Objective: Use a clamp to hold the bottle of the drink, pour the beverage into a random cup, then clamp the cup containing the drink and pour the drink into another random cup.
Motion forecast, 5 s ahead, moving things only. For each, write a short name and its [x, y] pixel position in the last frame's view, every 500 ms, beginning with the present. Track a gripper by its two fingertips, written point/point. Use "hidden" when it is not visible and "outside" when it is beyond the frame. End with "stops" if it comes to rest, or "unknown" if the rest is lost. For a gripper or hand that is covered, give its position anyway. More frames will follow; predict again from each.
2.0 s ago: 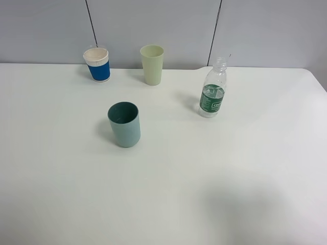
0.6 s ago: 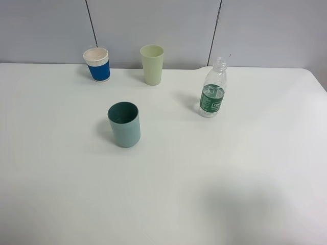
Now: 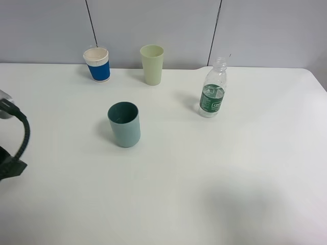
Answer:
teal cup: [124, 125] [124, 125] [124, 125] [124, 125] [124, 125] [124, 125] [124, 125] [124, 125] [118, 120] [99, 104] [69, 81]
black robot gripper: [27, 164]/[6, 149] [53, 158]/[30, 140] [80, 152]/[53, 131] [106, 146]/[77, 122] [121, 142]/[93, 120] [133, 139]/[104, 119] [140, 137]/[110, 117] [148, 135]/[116, 115] [139, 127]/[111, 112] [120, 106]/[92, 98] [91, 82]/[62, 78]

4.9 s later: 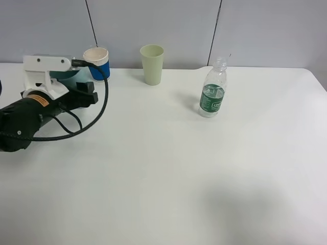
teal cup: [71, 83] [62, 72] [47, 41] [55, 35] [62, 32] [70, 32] [70, 31] [69, 31] [68, 32] [65, 30] [63, 28]
black robot gripper: [93, 85]/[63, 81] [78, 69]/[53, 67] [63, 37]/[39, 36] [71, 36]/[49, 28] [77, 37]/[57, 23] [85, 43]/[56, 12] [84, 43]/[54, 8] [83, 45]/[56, 8] [81, 47]/[59, 12] [77, 46]/[58, 10] [74, 44]/[57, 7]

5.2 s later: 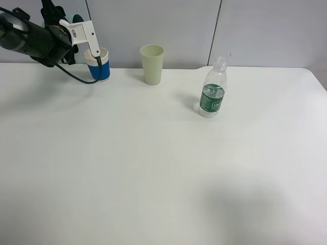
teal cup: [63, 27] [62, 21] [67, 16] [72, 12] [75, 10] [69, 14] [63, 24] [66, 67] [91, 79] [105, 98] [108, 110]
black robot gripper: [73, 43]/[57, 7] [68, 37]/[57, 2] [69, 32]/[64, 0] [70, 28]/[72, 0] [72, 24]/[76, 1] [77, 24]/[63, 5] [82, 30]/[52, 17] [87, 70]/[52, 60] [110, 86]/[78, 72] [122, 104]/[93, 90] [125, 116]/[96, 101]

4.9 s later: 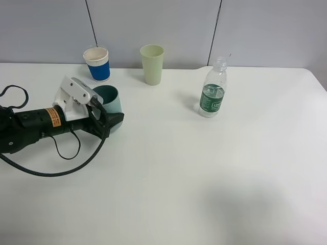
teal cup: [107, 109] [110, 115] stops
black robot gripper: [124, 114]/[96, 100] [127, 121]/[99, 106] [128, 122]/[98, 104] [128, 122]/[97, 102] [115, 122]/[89, 102] [73, 96]/[63, 83] [51, 82]/[49, 72] outside outside outside outside

